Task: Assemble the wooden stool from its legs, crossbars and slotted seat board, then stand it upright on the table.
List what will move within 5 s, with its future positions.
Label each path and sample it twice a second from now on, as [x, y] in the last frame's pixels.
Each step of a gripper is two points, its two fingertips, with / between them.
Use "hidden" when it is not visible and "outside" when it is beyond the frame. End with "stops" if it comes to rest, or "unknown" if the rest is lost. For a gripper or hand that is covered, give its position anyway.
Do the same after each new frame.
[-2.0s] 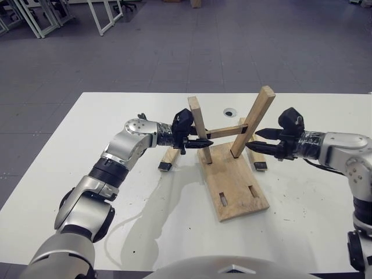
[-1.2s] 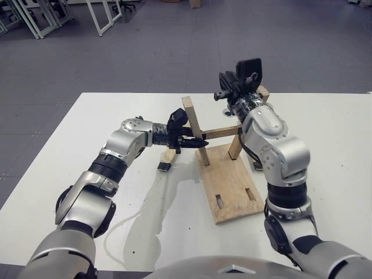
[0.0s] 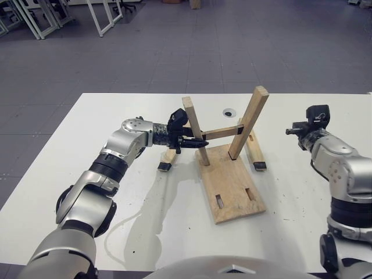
slotted wooden seat board: [229, 183] [220, 182] [222, 183] [228, 185] stops
wooden stool leg: [196, 131] [187, 130] [192, 130] [200, 131] [197, 132] stops
wooden stool leg: [248, 123] [238, 123] [246, 126] [256, 128] stops
black-tipped wooden crossbar: [223, 133] [213, 132] [219, 134] [227, 136] stops
black-tipped wooden crossbar: hidden [137, 139] [137, 139] hidden hidden [137, 139] [137, 139] [135, 140] [140, 80] [185, 19] [205, 21]
left gripper: [203, 132]/[209, 143] [195, 131]/[199, 142] [199, 131]/[204, 144] [202, 145]/[205, 158] [184, 138]/[190, 155] [140, 105]/[159, 118] [130, 130]/[147, 136] [124, 145]/[138, 147] [131, 90]/[144, 92] [170, 32]/[185, 37] [189, 34]/[204, 41]
right gripper: [294, 123]/[303, 122] [241, 121]/[249, 119] [223, 195]/[223, 181] [222, 199]/[220, 183] [222, 196]/[222, 179] [221, 188]/[225, 171] [216, 176]/[223, 160] [216, 159]/[225, 144] [228, 82]/[239, 73] [226, 7]/[238, 6] [219, 7]/[231, 6]

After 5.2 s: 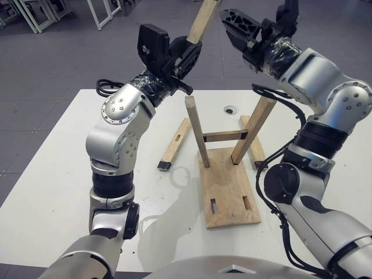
black-tipped wooden crossbar: [202, 22] [213, 48] [234, 77] [257, 106] [270, 124] hidden hidden [270, 139] [281, 149] [282, 147] [282, 146]
wooden stool leg: [253, 144] [253, 144] [253, 144] [253, 144] [253, 144] [253, 144] [254, 145] [262, 154] [273, 166] stops
left gripper: [187, 36]/[202, 42] [199, 59]/[212, 66] [177, 70]/[196, 75] [146, 78]/[174, 81] [130, 85]/[162, 86] [136, 90]/[166, 92] [138, 95]/[168, 96] [140, 101]/[169, 102] [142, 105]/[170, 106] [142, 106]/[170, 107] [143, 108]/[170, 110]
right gripper: [219, 12]/[232, 9] [218, 20]/[231, 17] [234, 51]/[246, 47] [255, 86]/[265, 82] [266, 109]/[275, 105] [262, 112]/[271, 108] [261, 117]/[270, 113] [268, 131]/[277, 127] [280, 142]/[292, 140] [282, 125]/[303, 124] [290, 91]/[320, 88]

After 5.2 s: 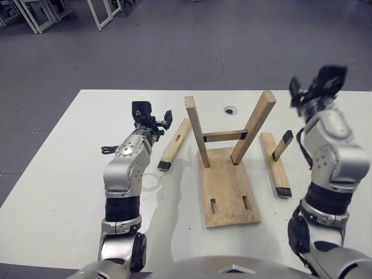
black-tipped wooden crossbar: [282, 146] [282, 146] [281, 146] [282, 145] [328, 85] [312, 60] [245, 90] [230, 108] [212, 111] [223, 152] [228, 164]
wooden stool leg: [275, 164] [275, 164] [273, 164] [273, 163] [298, 97] [267, 75] [202, 114] [191, 134] [179, 133] [188, 160] [193, 166]
left gripper: [144, 109]/[170, 110] [144, 108]/[171, 109] [144, 113]/[171, 114] [144, 116]/[171, 117] [146, 100]/[162, 102] [173, 106]/[183, 110] [202, 126]/[213, 130] [189, 119]/[200, 122] [177, 119]/[186, 122] [196, 151]/[201, 161] [205, 158]/[208, 171]
right gripper: [294, 77]/[327, 74] [289, 97]/[319, 96] [275, 152]/[305, 150] [268, 177]/[291, 176] [290, 120]/[305, 121] [268, 109]/[279, 107] [218, 150]/[229, 142] [217, 168]/[225, 156] [234, 167]/[234, 154] [242, 175]/[249, 165] [243, 178]/[254, 169]

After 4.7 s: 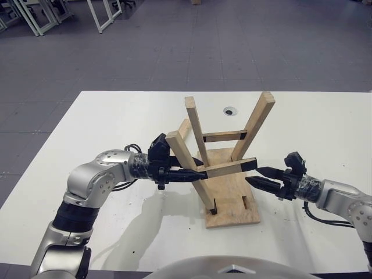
slotted wooden seat board: [228, 187] [227, 176] [226, 175] [227, 174] [227, 171] [228, 168] [228, 169] [225, 170] stops
wooden stool leg: [197, 132] [198, 123] [204, 120] [210, 117] [210, 115] [212, 112] [211, 114] [201, 116] [198, 117] stops
wooden stool leg: [253, 128] [251, 120] [256, 121] [262, 121] [262, 119] [264, 116] [261, 117] [252, 116] [248, 115] stops
black-tipped wooden crossbar: [224, 137] [224, 127] [230, 127] [235, 125] [235, 122] [237, 120] [235, 121] [226, 122] [223, 122] stops
black-tipped wooden crossbar: [227, 169] [228, 162] [231, 174] [235, 180] [234, 178] [234, 177] [236, 174] stops
wooden stool leg: [192, 171] [193, 162] [194, 169] [198, 170] [197, 169] [197, 168] [200, 165] [200, 171] stops
wooden stool leg: [176, 145] [176, 145] [176, 145] [176, 145] [176, 145] [176, 145] [176, 145] [176, 145] [176, 145] [176, 145] [164, 144]
left gripper: [204, 163]/[207, 176] [206, 155]/[209, 168] [209, 163]/[208, 181] [214, 167]/[212, 184] [213, 165]/[211, 183] [213, 164]/[211, 182] [214, 160]/[212, 178] [191, 146]/[198, 169] [177, 144]/[187, 163] [168, 152]/[178, 160] [153, 152]/[164, 156]
right gripper: [245, 178]/[255, 169] [242, 178]/[253, 169] [239, 186]/[250, 176] [237, 189]/[250, 176] [239, 192]/[250, 175] [241, 186]/[248, 164] [234, 185]/[240, 163] [234, 185]/[241, 164] [243, 164]/[255, 148] [257, 128]/[276, 122] [262, 108]/[283, 108]

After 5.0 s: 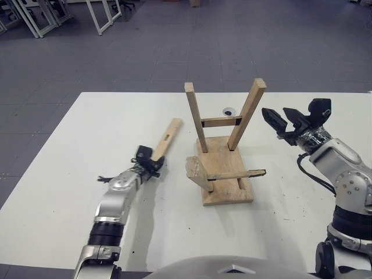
slotted wooden seat board: [224, 170] [224, 170] [224, 170] [224, 170] [224, 170] [224, 170] [223, 170] [222, 170] [218, 170] [210, 170] [210, 170]
wooden stool leg: [198, 117] [198, 117] [198, 117] [198, 117] [198, 117] [198, 117] [198, 117] [198, 117] [199, 116] [202, 111] [202, 111]
wooden stool leg: [248, 115] [248, 115] [248, 115] [248, 115] [248, 115] [248, 115] [248, 115] [248, 116] [249, 118] [251, 123] [251, 123]
black-tipped wooden crossbar: [237, 175] [237, 175] [237, 175] [237, 175] [237, 175] [236, 175] [234, 175] [233, 175] [223, 174] [199, 170] [199, 170]
wooden stool leg: [201, 174] [201, 174] [201, 174] [201, 174] [201, 174] [198, 173] [196, 172] [194, 172] [186, 167] [166, 155] [166, 155]
wooden stool leg: [164, 144] [180, 66] [238, 95] [249, 90] [248, 94] [261, 114] [274, 134] [281, 151] [275, 161] [260, 169] [252, 176]
left gripper: [153, 152]/[164, 156] [146, 110]/[156, 115] [191, 127]/[198, 135] [199, 127]/[207, 135] [187, 114]/[194, 115] [191, 135]/[204, 141] [195, 156]/[214, 166] [191, 171]/[213, 185] [180, 175]/[200, 190] stops
right gripper: [262, 108]/[283, 108] [236, 109]/[242, 104] [220, 110]/[231, 105] [219, 95]/[230, 94] [221, 96]/[233, 95] [236, 117]/[245, 112] [251, 137]/[257, 130] [258, 158]/[262, 146] [249, 172]/[253, 157] [233, 179]/[237, 163] [226, 183]/[231, 167]

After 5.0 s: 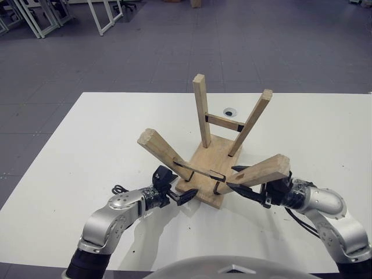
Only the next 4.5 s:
slotted wooden seat board: [210, 170] [209, 171] [209, 170] [209, 168] [213, 161] [214, 158] [214, 158] [211, 155] stops
wooden stool leg: [202, 111] [198, 112] [199, 111] [201, 109] [207, 103] [209, 101] [209, 101] [204, 99] stops
wooden stool leg: [251, 123] [247, 122] [248, 121] [248, 120] [252, 115] [253, 113] [253, 113] [248, 109] stops
black-tipped wooden crossbar: [225, 123] [221, 123] [222, 122] [223, 120] [228, 115] [230, 113] [230, 113] [224, 110] stops
black-tipped wooden crossbar: [199, 170] [205, 172] [204, 167] [203, 162] [206, 153] [206, 149] [206, 150] [204, 148] stops
wooden stool leg: [166, 155] [170, 157] [171, 152] [172, 147] [177, 137] [178, 133] [178, 134] [176, 132] stops
wooden stool leg: [252, 176] [247, 184] [242, 177] [236, 169] [235, 160] [235, 157] [235, 157] [233, 152] stops
left gripper: [178, 175]/[198, 189] [179, 176]/[200, 190] [180, 176]/[201, 190] [180, 176]/[202, 189] [201, 134]/[223, 147] [207, 119]/[226, 128] [201, 135]/[216, 140] [210, 84]/[226, 90] [184, 69]/[203, 73] [155, 67]/[177, 70]
right gripper: [226, 183]/[231, 167] [221, 190]/[226, 173] [218, 184]/[223, 168] [215, 178]/[221, 163] [215, 169]/[222, 155] [215, 165]/[222, 152] [215, 165]/[222, 152] [214, 162]/[220, 149] stops

